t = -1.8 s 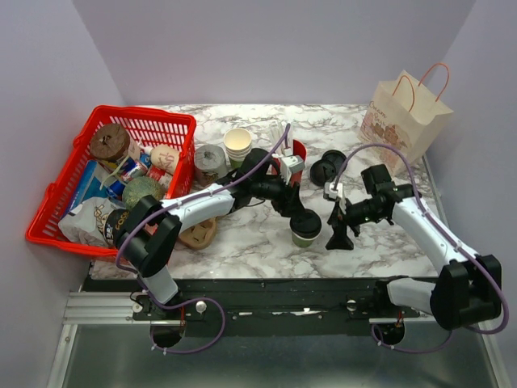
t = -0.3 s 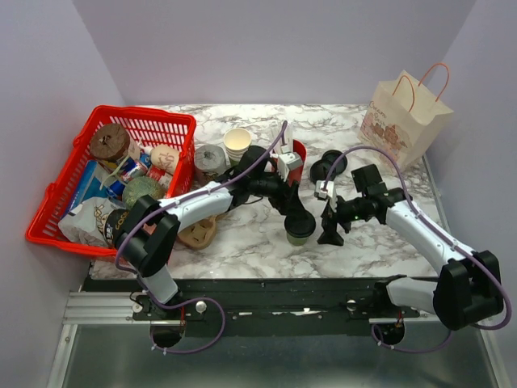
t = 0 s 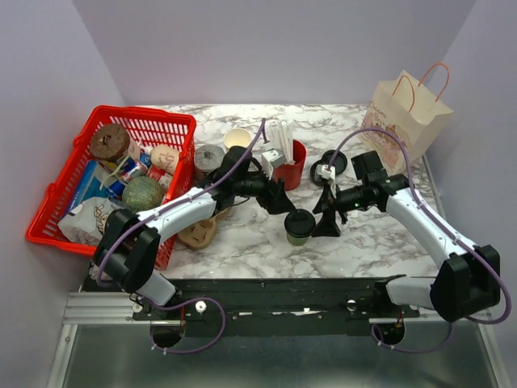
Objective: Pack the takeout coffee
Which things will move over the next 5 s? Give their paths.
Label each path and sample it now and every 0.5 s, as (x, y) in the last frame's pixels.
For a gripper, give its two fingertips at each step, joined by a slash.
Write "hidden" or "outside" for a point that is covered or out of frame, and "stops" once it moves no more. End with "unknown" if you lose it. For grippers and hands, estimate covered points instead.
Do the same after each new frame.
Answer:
robot's left gripper: (287, 197)/(296, 209) (285, 206)/(295, 215) (282, 205)/(292, 214) (279, 210)/(289, 220) (275, 219)/(285, 228) (281, 213)/(290, 221) (288, 205)/(296, 212) (274, 216)/(282, 229) (275, 224)/(280, 240) (281, 222)/(287, 236) (284, 220)/(290, 234)
robot's right gripper: (311, 234)/(313, 213) (302, 228)/(304, 217) (302, 222)/(304, 210) stops

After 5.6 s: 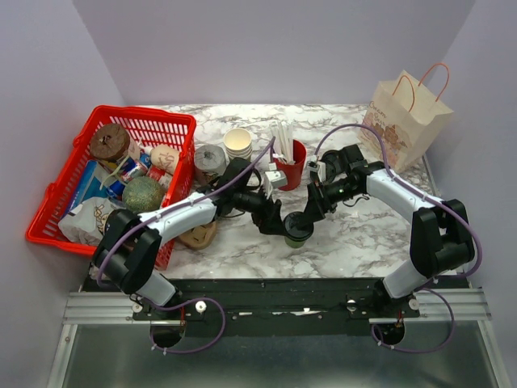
robot's left gripper: (282, 219)/(288, 233) (291, 212)/(300, 218) (291, 211)/(299, 214) (290, 212)/(298, 216) (296, 211)/(300, 214) (295, 202)/(301, 208) (280, 217)/(291, 220) (281, 218)/(291, 216) stops
robot's right gripper: (299, 223)/(306, 218) (300, 226)/(305, 222) (303, 229)/(306, 226) (302, 231)/(305, 229) (301, 230)/(305, 229) (301, 228)/(305, 226) (301, 226)/(305, 223) (301, 225)/(304, 222) (301, 222)/(303, 221) (300, 212)/(301, 213) (299, 215)/(300, 219)

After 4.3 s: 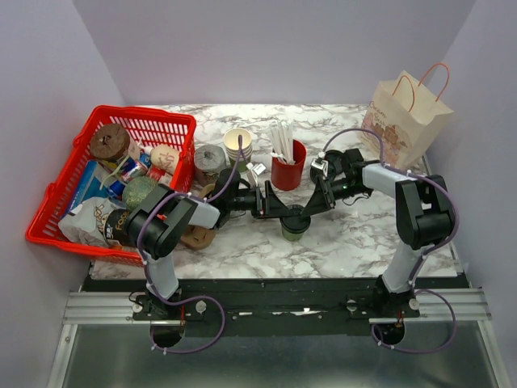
robot's left gripper: (282, 215)/(292, 213) (282, 215)/(291, 214) (283, 215)/(292, 213) (285, 213)/(294, 212) (283, 207)/(293, 208) (282, 205)/(293, 205) (285, 204)/(295, 202) (283, 206)/(292, 204) (282, 208)/(291, 205) (281, 206)/(291, 205) (279, 203)/(290, 205)
robot's right gripper: (301, 215)/(302, 215) (299, 214)/(301, 217) (299, 214)/(300, 219) (299, 213)/(301, 216) (302, 211)/(306, 209) (306, 219)/(311, 216) (305, 223)/(310, 222) (299, 225)/(304, 224) (299, 225)/(303, 225) (298, 225)/(303, 227) (298, 220)/(304, 218)

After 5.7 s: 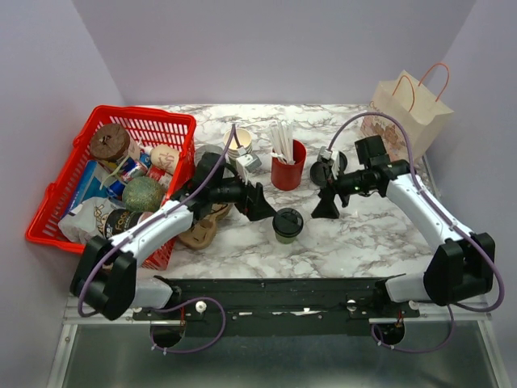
green coffee cup with black lid: (288, 226) (288, 226) (280, 219) (269, 200) (264, 191) stops
robot's left gripper: (264, 198)/(276, 212) (242, 189)/(258, 207) (207, 144)/(231, 157) (191, 144)/(216, 152) (191, 147)/(216, 154) (200, 158)/(223, 168) (230, 174)/(250, 183) (244, 174)/(263, 178) (248, 178)/(265, 178) stops
robot's right gripper: (312, 215)/(318, 197) (305, 240)/(310, 217) (289, 237)/(299, 220) (273, 218)/(287, 205) (267, 207)/(283, 198) (275, 219)/(291, 207) (278, 222)/(291, 210) (280, 210)/(292, 212) (272, 195)/(284, 202) stops

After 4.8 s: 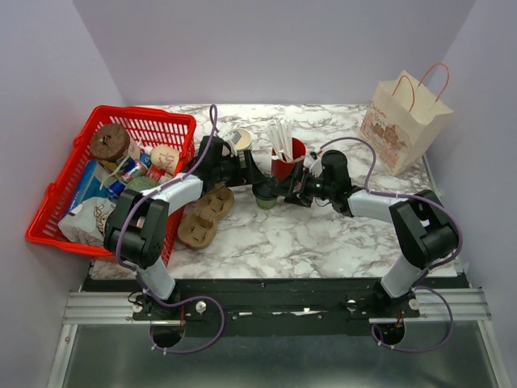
robot's left gripper: (248, 181)/(265, 179) (250, 181)/(265, 179) (247, 175)/(265, 176) (222, 174)/(241, 186) (199, 195)/(215, 207) (201, 206)/(214, 215) (201, 212)/(214, 220) stops
robot's right gripper: (272, 192)/(285, 200) (272, 192)/(285, 198) (272, 197)/(284, 198) (297, 198)/(311, 195) (306, 212)/(322, 205) stops

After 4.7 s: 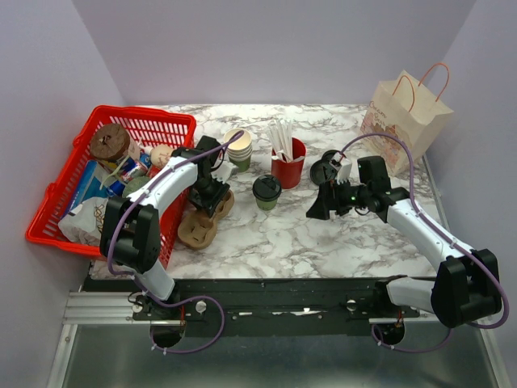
brown cardboard cup carrier: (205, 216) (205, 216) (205, 216) (215, 219) (237, 236) (241, 238) (242, 238) (242, 238) (242, 238) (242, 238) (250, 222)
paper bag with orange handles: (405, 122) (405, 122) (405, 122) (405, 122) (405, 122) (405, 122) (405, 122) (405, 123) (405, 124) (409, 126) (378, 175)
robot's left gripper: (203, 210)/(212, 216) (204, 212)/(211, 217) (202, 212)/(208, 216) (215, 211)/(219, 216) (237, 235)/(238, 242) (241, 235)/(242, 242) (242, 234)/(243, 241) (242, 235)/(243, 242) (242, 235)/(243, 241) (242, 234)/(243, 241) (249, 218)/(250, 226)
robot's right gripper: (307, 214)/(323, 207) (307, 213)/(323, 207) (308, 213)/(324, 207) (325, 166)/(343, 153) (407, 79)/(439, 73) (431, 78)/(464, 69) (426, 102)/(454, 88) (425, 110)/(443, 100) (431, 113)/(432, 113) (435, 114)/(435, 114) (406, 158)/(406, 158)

